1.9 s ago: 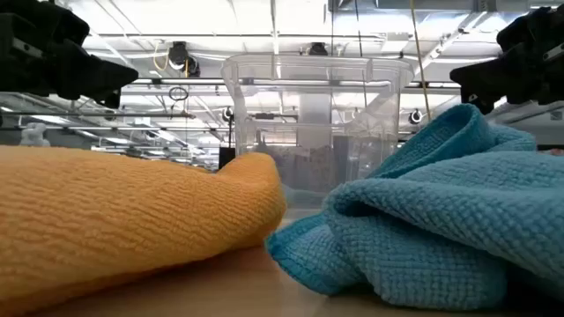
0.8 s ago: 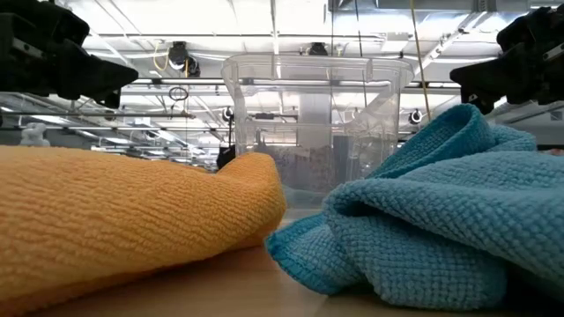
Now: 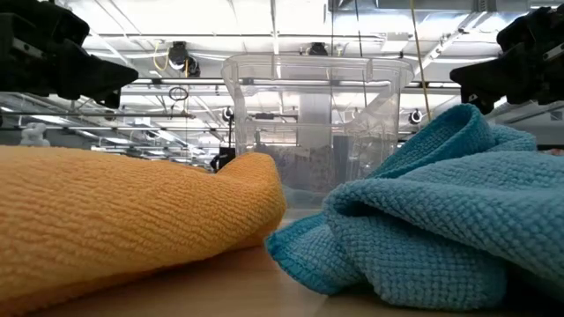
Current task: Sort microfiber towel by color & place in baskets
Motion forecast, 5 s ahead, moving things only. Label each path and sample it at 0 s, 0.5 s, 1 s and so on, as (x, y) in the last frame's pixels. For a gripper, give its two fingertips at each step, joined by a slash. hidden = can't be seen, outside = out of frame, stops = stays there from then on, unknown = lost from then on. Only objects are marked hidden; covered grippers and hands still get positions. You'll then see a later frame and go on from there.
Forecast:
robot's left gripper: (134, 77)/(132, 76) (134, 78)/(132, 76) (134, 78)/(132, 76) (134, 77)/(132, 76) (134, 77)/(132, 76) (134, 77)/(132, 76) (137, 78)/(135, 77) (140, 15)/(138, 12) outside outside (241, 12)/(241, 10)
robot's right gripper: (451, 75)/(451, 75) (451, 75)/(451, 75) (451, 75)/(451, 75) (452, 58)/(452, 58) outside outside outside outside (414, 12)/(414, 12) (434, 49)/(434, 49) (460, 76)/(460, 76)

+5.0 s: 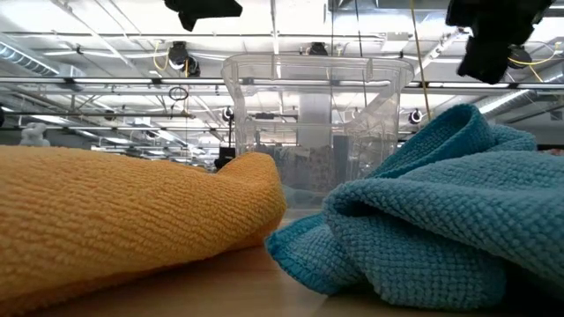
yellow microfiber towel: hidden hidden hidden hidden hidden hidden (552, 143) (536, 36) hidden (333, 1) (336, 1)
robot's left gripper: (241, 12)/(241, 10) (243, 19)/(243, 17) (241, 26)/(241, 24) (241, 24)/(241, 22) (239, 13)/(238, 12) (237, 11)/(237, 9) outside outside outside outside outside
robot's right gripper: (460, 76)/(460, 76) (530, 106)/(531, 115) outside/(562, 166) outside outside outside outside outside outside outside outside

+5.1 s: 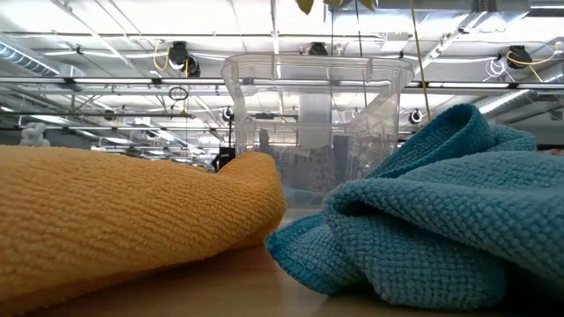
yellow microfiber towel: (337, 1) hidden hidden (356, 1) hidden (331, 1) (326, 2) (321, 2) (317, 3) stops

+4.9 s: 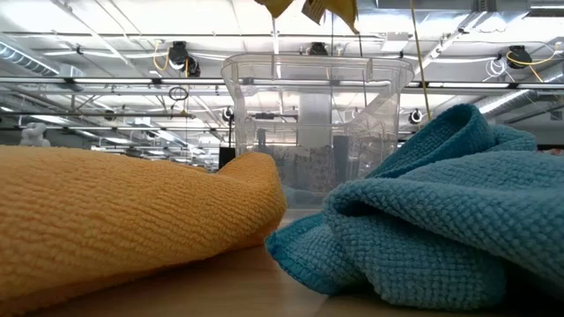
yellow microfiber towel: (313, 3) (319, 2) (319, 7) (324, 11) (314, 5) (307, 4) (310, 4) (319, 2) (314, 3) (339, 3) (337, 3)

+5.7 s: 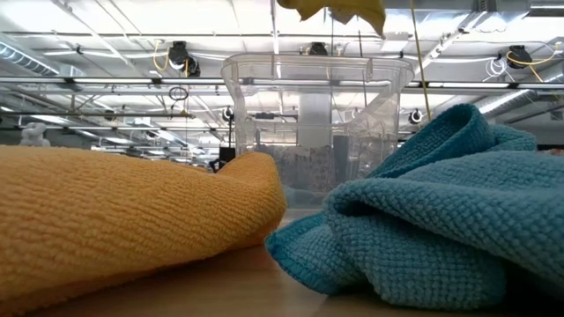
yellow microfiber towel: (335, 4) (246, 46) (168, 105) (165, 150) hidden hidden (167, 171) (169, 171) (168, 171) (168, 166) (170, 155)
robot's left gripper: outside (235, 44)/(235, 44) (163, 98)/(164, 98) (161, 145)/(161, 145) (159, 181)/(159, 181) (159, 176)/(161, 177) (165, 149)/(169, 152) (183, 145)/(184, 146) (184, 151)/(181, 155) (177, 169)/(172, 175) (174, 161)/(174, 161)
robot's right gripper: outside (408, 15)/(408, 21) outside outside outside outside outside outside stops

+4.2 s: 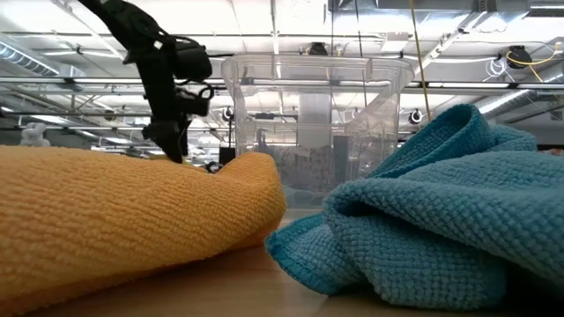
yellow microfiber towel: (167, 172) (169, 161) (170, 151) (167, 158) (159, 175) (148, 167) (148, 165) (141, 162) (128, 158) (123, 156) (122, 156)
robot's left gripper: (186, 155)/(180, 164) (172, 174)/(172, 175) (176, 140)/(176, 141) (171, 140)/(171, 140) (157, 168)/(161, 170) (140, 153)/(151, 154) (166, 134)/(174, 134) (142, 176)/(143, 177) (140, 163)/(141, 163) (148, 147)/(149, 147) (146, 143)/(149, 144)

